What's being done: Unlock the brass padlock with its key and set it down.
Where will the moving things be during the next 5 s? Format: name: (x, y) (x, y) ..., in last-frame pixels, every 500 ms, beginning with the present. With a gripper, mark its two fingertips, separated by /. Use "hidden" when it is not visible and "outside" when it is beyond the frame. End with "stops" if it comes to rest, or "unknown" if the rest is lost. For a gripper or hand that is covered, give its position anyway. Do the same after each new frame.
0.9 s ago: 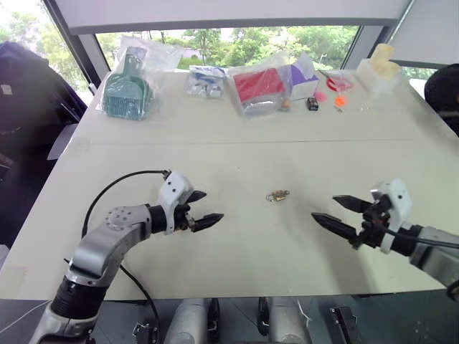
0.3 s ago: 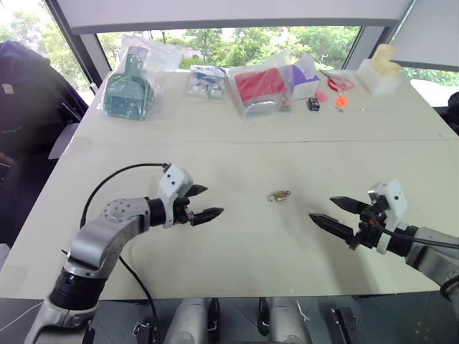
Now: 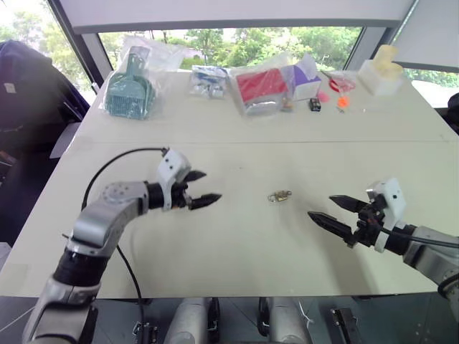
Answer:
brass padlock: (278, 196) (282, 197) (283, 197) (284, 201) (286, 185) (288, 165) (290, 147) (290, 139) (293, 140) (299, 142) (297, 146)
small metal key: (288, 193) (292, 194) (293, 194) (294, 199) (297, 184) (302, 163) (305, 145) (305, 136) (309, 138) (315, 141) (315, 146)
left gripper: (207, 174)/(222, 195) (263, 173)/(271, 197) (280, 185)/(286, 210) (288, 195)/(291, 207) (293, 179)/(295, 190) (297, 158)/(299, 171) (300, 138)/(302, 154) (301, 128)/(301, 144) (305, 130)/(304, 145) (316, 132)/(310, 150) (314, 137)/(310, 155)
right gripper: (328, 197)/(307, 211) (331, 199)/(308, 213) (340, 204)/(313, 218) (341, 200)/(315, 214) (330, 181)/(311, 191) (316, 159)/(306, 165) (305, 139)/(302, 142) (305, 129)/(302, 133) (321, 123)/(319, 129) (305, 135)/(303, 141) (301, 140)/(299, 146)

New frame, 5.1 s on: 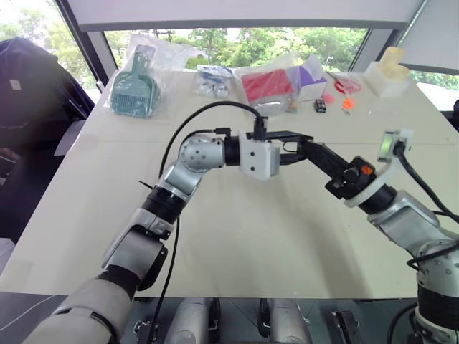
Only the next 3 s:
brass padlock: (297, 147) (302, 156) (296, 154) (291, 154) (285, 166) (279, 177) (279, 186)
small metal key: (314, 147) (319, 156) (313, 155) (308, 155) (300, 167) (292, 180) (289, 188)
left gripper: (313, 138)/(309, 156) (288, 118)/(294, 158) (288, 117)/(292, 155) (291, 113)/(290, 153) (269, 135)/(273, 169) (246, 157)/(256, 185) (238, 166)/(250, 193)
right gripper: (301, 141)/(299, 146) (305, 150)/(303, 153) (299, 149)/(297, 153) (293, 149)/(291, 153) (285, 161)/(283, 165) (277, 173)/(275, 176) (272, 176)/(273, 182)

